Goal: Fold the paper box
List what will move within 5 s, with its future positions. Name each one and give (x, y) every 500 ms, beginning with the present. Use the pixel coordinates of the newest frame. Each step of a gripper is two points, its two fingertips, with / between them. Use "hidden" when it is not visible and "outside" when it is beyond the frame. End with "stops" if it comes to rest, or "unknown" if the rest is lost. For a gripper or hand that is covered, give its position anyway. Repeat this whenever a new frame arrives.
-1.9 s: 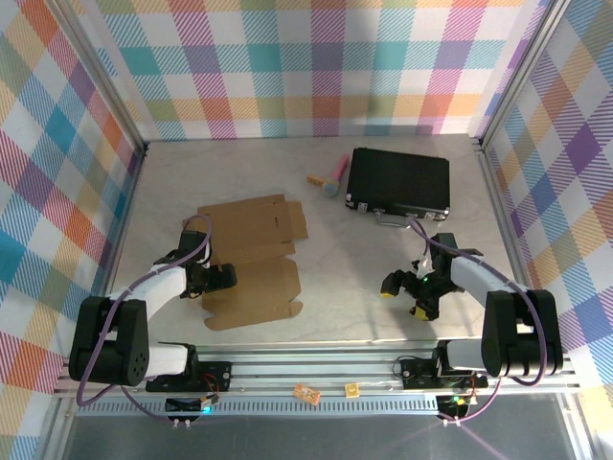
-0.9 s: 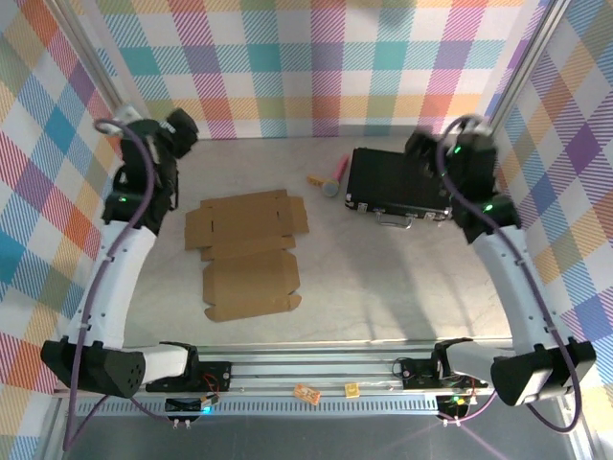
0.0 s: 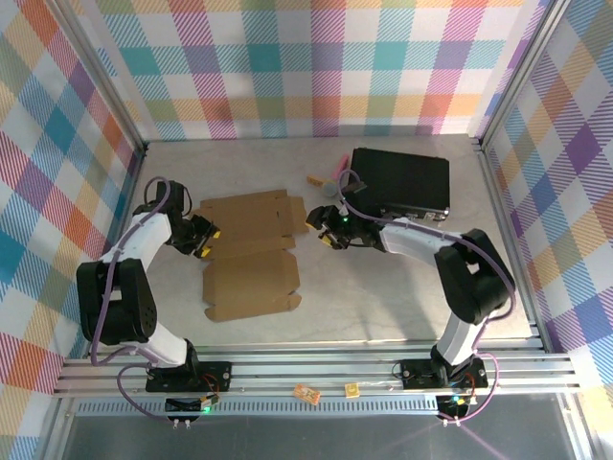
brown cardboard box: (250, 253) (252, 254) (259, 252) (261, 251) (261, 250) (263, 240) (266, 227) (276, 212) (291, 196) (283, 210) (281, 212)
robot's left gripper: (208, 249)/(215, 237) (219, 268)/(227, 258) (226, 266)/(233, 257) (228, 266)/(235, 257) (228, 266)/(235, 257) (228, 266)/(235, 257) (216, 248)/(227, 235) (207, 163)/(220, 142) (221, 151)/(236, 126) (207, 181)/(228, 151) (213, 179)/(234, 150)
robot's right gripper: (307, 223)/(319, 236) (297, 233)/(306, 246) (311, 261)/(325, 273) (302, 246)/(313, 259) (298, 220)/(304, 231) (302, 220)/(305, 228) (302, 211)/(302, 211) (289, 139)/(289, 139) (280, 155)/(280, 155) (258, 179)/(258, 179) (253, 186)/(253, 186)

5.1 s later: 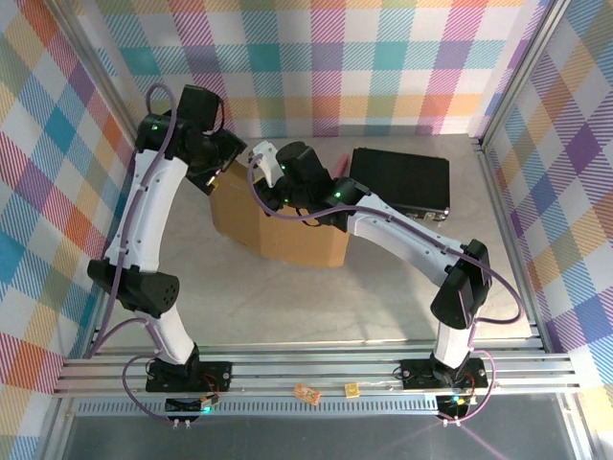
brown cardboard box: (281, 212) (278, 204) (276, 195) (302, 201) (307, 212) (304, 217) (302, 224) stops
robot's left gripper: (217, 182)/(238, 155) (232, 179)/(233, 178) (247, 151)/(248, 150) (280, 170)/(281, 170) (284, 179)/(285, 180) (279, 184)/(280, 185) (274, 189)/(275, 189) (249, 184)/(274, 193) (238, 180)/(246, 165) (262, 182)/(266, 163) (271, 188)/(275, 170)
robot's right gripper: (253, 186)/(254, 186) (249, 193)/(251, 191) (280, 138)/(311, 133) (340, 118)/(350, 142) (324, 133)/(330, 160) (319, 147)/(322, 164) (316, 164)/(318, 172) (318, 176)/(318, 176) (313, 170)/(313, 170) (311, 172)/(311, 172) (314, 176)/(314, 176)

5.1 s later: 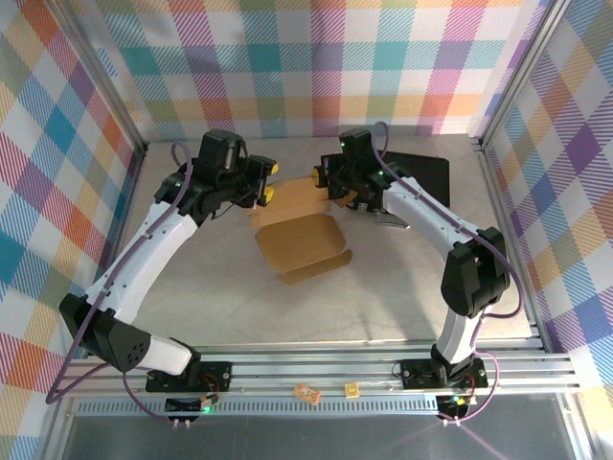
brown cardboard box: (298, 226) (298, 226) (298, 227) (306, 232) (307, 232) (307, 233) (309, 234) (310, 235) (314, 236) (321, 239) (325, 245)
robot's left gripper: (272, 189)/(276, 170) (284, 190)/(288, 175) (283, 185)/(285, 179) (223, 221)/(236, 211) (242, 248)/(256, 245) (243, 235)/(259, 234) (256, 225)/(265, 225) (268, 225)/(269, 225) (266, 226)/(271, 227) (250, 220)/(277, 225) (233, 222)/(251, 225)
robot's right gripper: (314, 176)/(314, 176) (313, 177)/(313, 177) (314, 177)/(314, 177) (319, 183)/(319, 183) (316, 176)/(316, 177) (324, 180)/(324, 181) (329, 186)/(329, 187) (333, 185)/(333, 185) (333, 187)/(333, 187) stops

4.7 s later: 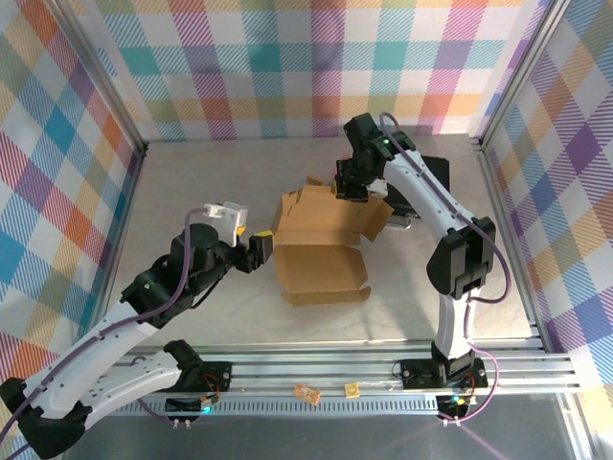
brown cardboard box: (325, 241) (326, 248) (327, 254) (325, 254) (322, 247) (323, 246) (322, 246) (321, 244) stops
robot's left gripper: (246, 226)/(270, 234) (220, 222)/(237, 222) (214, 235)/(231, 233) (227, 256)/(240, 254) (245, 255)/(258, 254) (258, 252)/(273, 255) (266, 254)/(276, 256) (267, 251)/(279, 253) (266, 253)/(281, 256) stops
robot's right gripper: (337, 194)/(337, 194) (324, 193)/(324, 194) (296, 207)/(297, 207) (291, 204)/(291, 204) (289, 203)/(289, 203) (289, 203)/(289, 204) (289, 203)/(289, 203) (290, 201)/(290, 201) (292, 206)/(292, 206) stops

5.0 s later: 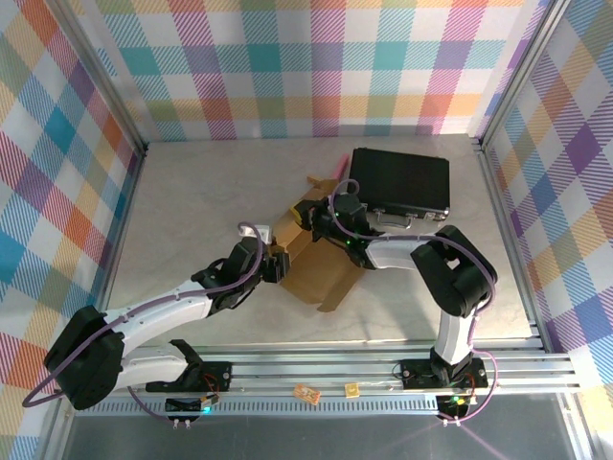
brown cardboard box: (316, 244) (299, 244) (300, 242) (300, 242) (300, 241) (301, 241) (303, 240) (304, 238) (306, 236) stops
robot's left gripper: (266, 255)/(285, 257) (239, 261)/(261, 260) (247, 264)/(265, 264) (242, 263)/(263, 263) (228, 277)/(244, 276) (249, 262)/(263, 262) (256, 262)/(272, 263) (261, 257)/(271, 257) (264, 247)/(265, 247) (262, 242)/(263, 242) (258, 240)/(265, 239)
robot's right gripper: (291, 208)/(291, 209) (274, 209)/(274, 210) (273, 211)/(273, 211) (274, 210)/(274, 210) (276, 209)/(276, 209) (275, 210)/(275, 210) (275, 210)/(275, 210) (278, 207)/(278, 208) (284, 201)/(284, 201) stops

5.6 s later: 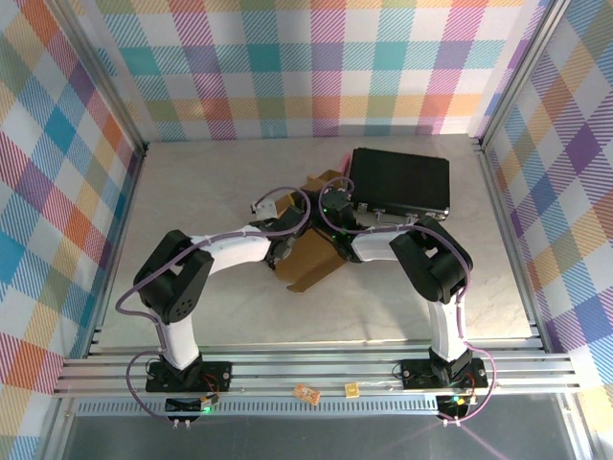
robot's left gripper: (257, 231)/(258, 230) (247, 227)/(248, 227) (265, 209)/(266, 209) (274, 203)/(275, 203) (273, 217)/(274, 217) (273, 220)/(274, 220) (271, 221)/(272, 221) (267, 218)/(268, 218) (257, 217)/(258, 217) (251, 215)/(252, 215) (250, 216)/(252, 216)
robot's right gripper: (288, 196)/(288, 196) (306, 193)/(309, 214) (373, 168)/(385, 190) (381, 170)/(396, 184) (375, 178)/(395, 179) (355, 200)/(374, 197) (352, 197)/(353, 197) (350, 199)/(350, 198) (346, 193)/(362, 191) (342, 171)/(354, 178) (323, 165)/(333, 174)

